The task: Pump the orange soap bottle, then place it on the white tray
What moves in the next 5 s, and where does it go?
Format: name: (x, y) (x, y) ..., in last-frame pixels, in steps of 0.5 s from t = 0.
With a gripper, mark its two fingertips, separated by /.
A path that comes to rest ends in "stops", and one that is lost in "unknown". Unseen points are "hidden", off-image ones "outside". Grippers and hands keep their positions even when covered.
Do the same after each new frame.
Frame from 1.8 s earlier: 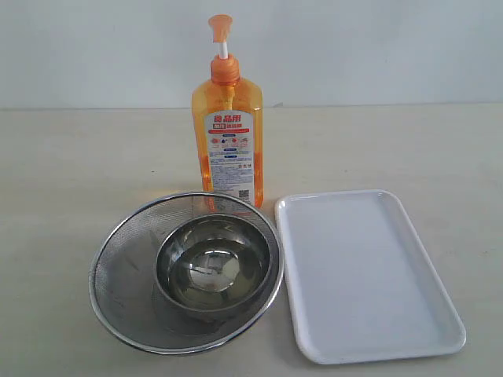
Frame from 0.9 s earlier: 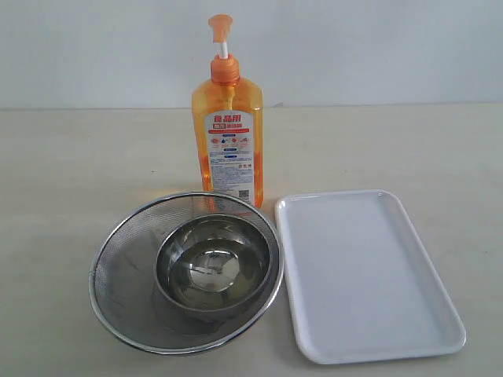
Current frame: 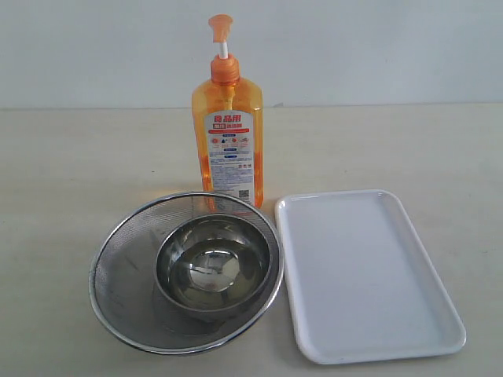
robot's left gripper: outside outside outside (29, 65)/(33, 65) (61, 46)/(65, 47) (66, 83)/(70, 84) (76, 78)/(80, 79) (133, 93)/(136, 94) (133, 77)/(135, 78) (145, 65)/(146, 67) (158, 58)/(178, 82)

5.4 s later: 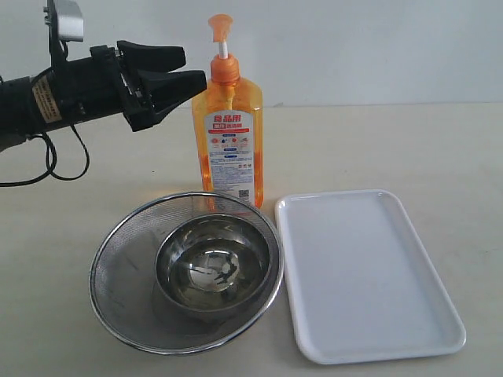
orange soap pump bottle: (228, 132) (228, 132) (228, 132) (230, 131) (233, 128) (221, 119) (200, 106) (149, 106) (93, 111) (61, 155) (41, 213)
robot's left gripper: (187, 57)/(206, 79) (212, 45)/(235, 65) (213, 58)/(240, 77) (229, 53)/(255, 73) (239, 56)/(253, 67) (229, 47)/(244, 58) (199, 27)/(216, 38) (119, 11)/(140, 17) (65, 17)/(91, 22) (5, 60)/(36, 65) outside/(25, 128)

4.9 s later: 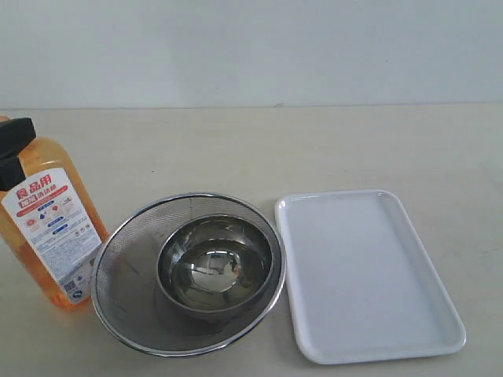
orange soap pump bottle: (41, 212) (42, 216) (42, 219) (43, 222) (44, 224) (44, 225) (45, 226) stops
robot's left gripper: outside/(24, 122) (4, 129)/(35, 135) outside/(45, 131) outside/(47, 150) outside/(54, 169) outside/(51, 204) outside/(52, 221) outside/(53, 219) outside/(56, 223) (10, 222)/(67, 229) (11, 210)/(68, 221)

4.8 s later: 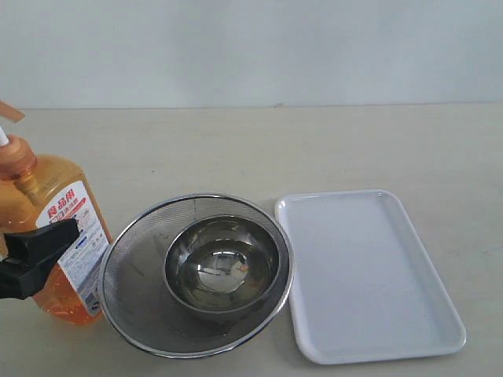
orange soap pump bottle: (48, 228) (49, 228) (49, 226) (49, 223) (49, 221) (45, 215) (31, 208) (40, 213) (39, 219) (39, 213) (43, 206)
robot's left gripper: (13, 214)/(70, 225) (22, 206)/(78, 216) (36, 212)/(90, 223) (40, 213)/(93, 225) (41, 211)/(88, 222) (32, 201)/(80, 213) (5, 192)/(58, 208) (22, 195)/(74, 216) (29, 195)/(82, 223) (18, 193)/(75, 217) (18, 187)/(78, 214)

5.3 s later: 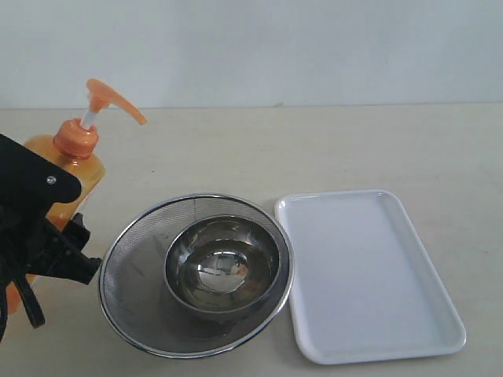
orange soap pump bottle: (49, 210) (70, 210) (67, 213) (71, 217) (62, 223) (60, 225) (61, 225) stops
robot's left gripper: (10, 188)/(70, 219) (36, 185)/(90, 224) (32, 193)/(86, 230) (40, 189)/(95, 225) (27, 209)/(89, 234) (30, 209)/(92, 234) (30, 208)/(93, 233) (30, 208)/(92, 233) (31, 207)/(94, 232) stops
robot's right gripper: outside outside outside outside outside outside outside outside outside (497, 170)/(497, 170) (368, 76)/(368, 76)

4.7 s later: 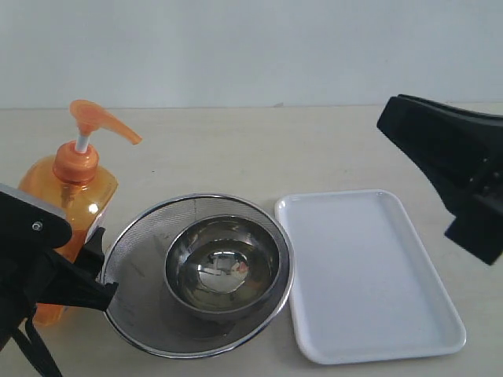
orange soap pump bottle: (62, 224) (65, 222) (67, 221) (69, 221) (70, 221) (71, 221) (74, 222) (77, 222) (78, 223) (80, 225) (82, 226)
robot's left gripper: (31, 207)/(94, 232) (36, 205)/(98, 231) (38, 204)/(99, 230) (43, 201)/(104, 229) (44, 202)/(104, 230) (44, 202)/(104, 231) (46, 200)/(104, 232) (51, 198)/(108, 232) (53, 199)/(110, 234) (53, 203)/(108, 237) (58, 200)/(112, 236)
robot's right gripper: (386, 108)/(386, 108) (255, 67)/(255, 67) (155, 142)/(155, 142) (108, 163)/(108, 163) (136, 147)/(136, 147) (151, 135)/(151, 135) (153, 65)/(153, 65) (118, 80)/(118, 80) (132, 110)/(132, 110) (125, 129)/(125, 129) (107, 185)/(107, 185)

